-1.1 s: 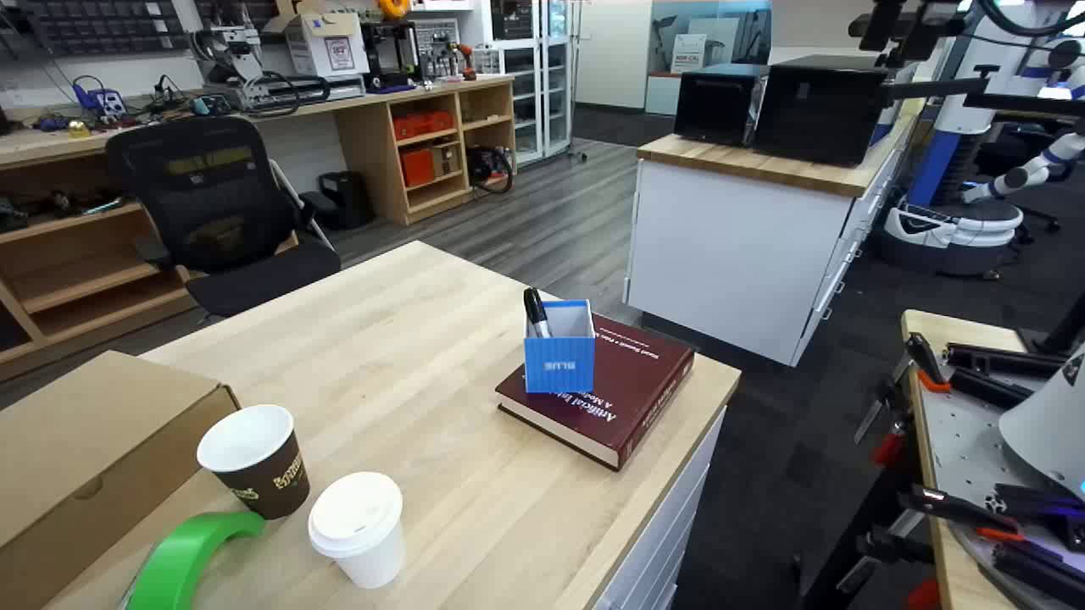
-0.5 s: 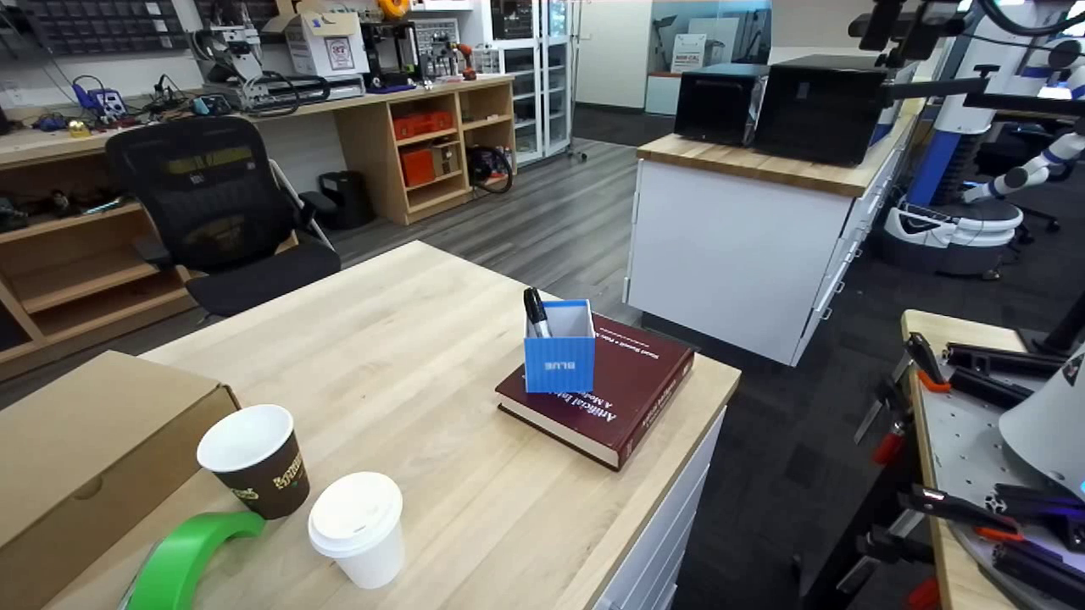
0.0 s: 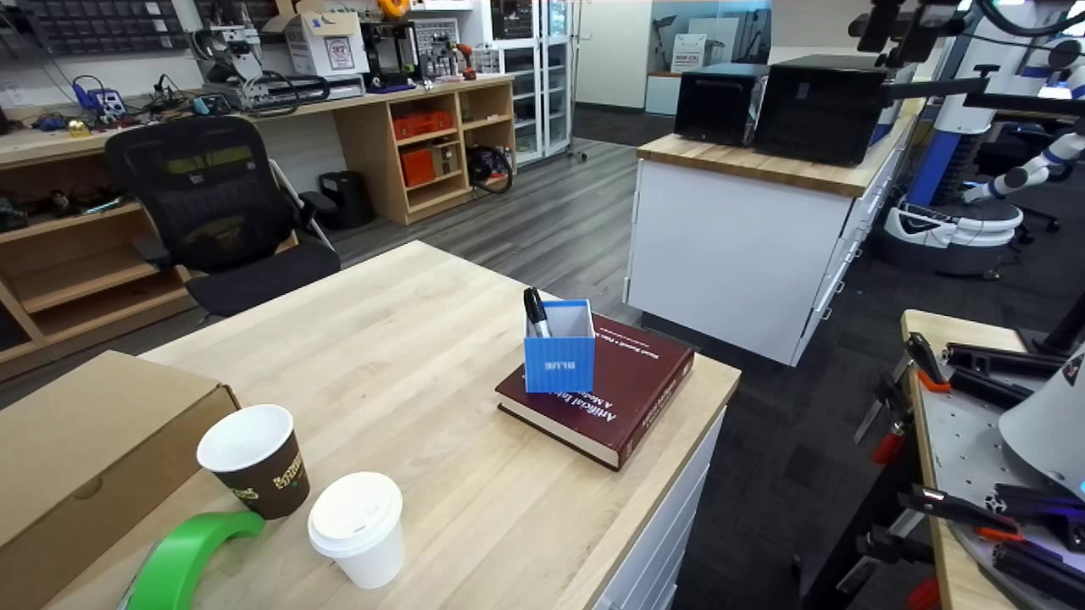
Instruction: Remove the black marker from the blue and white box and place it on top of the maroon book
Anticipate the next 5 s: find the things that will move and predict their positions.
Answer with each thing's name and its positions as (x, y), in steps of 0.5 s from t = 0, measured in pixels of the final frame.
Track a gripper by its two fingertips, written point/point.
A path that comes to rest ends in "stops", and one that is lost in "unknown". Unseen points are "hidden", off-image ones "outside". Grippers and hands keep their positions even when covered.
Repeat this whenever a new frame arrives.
gripper: (867, 51)/(904, 61) (793, 70)/(824, 85) (696, 109)/(719, 132) (649, 164)/(669, 189) (650, 164)/(669, 189) (614, 200)/(627, 231) (587, 239)/(595, 271) (556, 252)/(560, 283) (539, 264)/(542, 294) (535, 279)/(538, 308) (531, 297)/(534, 320)

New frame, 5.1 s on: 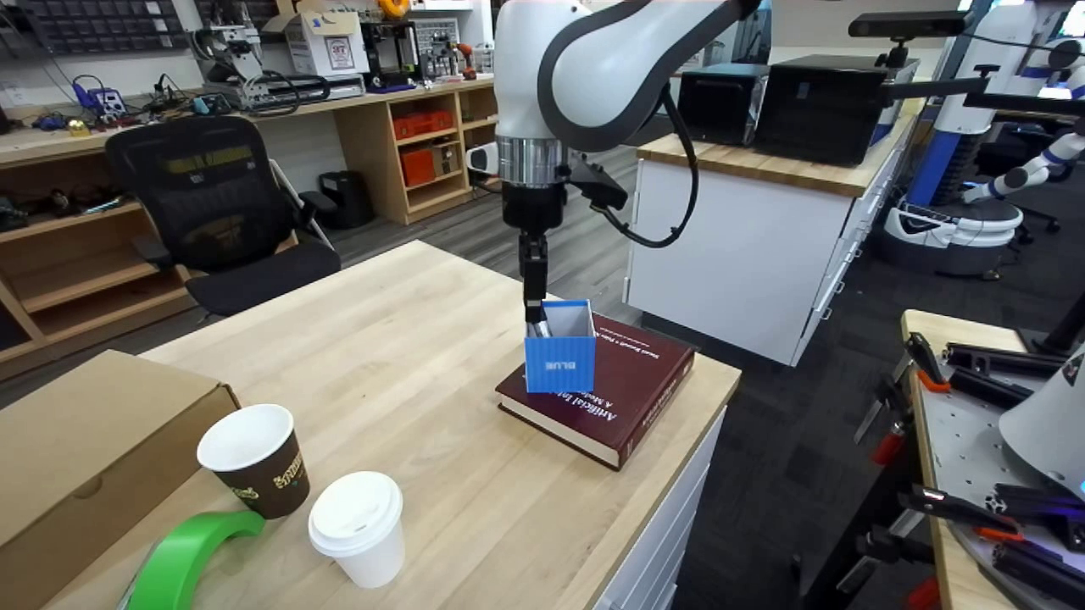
black marker: (544, 329) (548, 323) (552, 309) (554, 267) (555, 231) (583, 267) (612, 310) (620, 342) (616, 363) (610, 372) (600, 375)
gripper: (531, 298)/(534, 319) (533, 299)/(534, 307) (528, 284)/(529, 292) (530, 231)/(532, 239) (527, 186)/(530, 194) (550, 231)/(555, 240) (575, 281)/(581, 290) (590, 327)/(597, 336) (578, 347)/(585, 357) (569, 364)/(576, 374) (562, 361)/(576, 380)

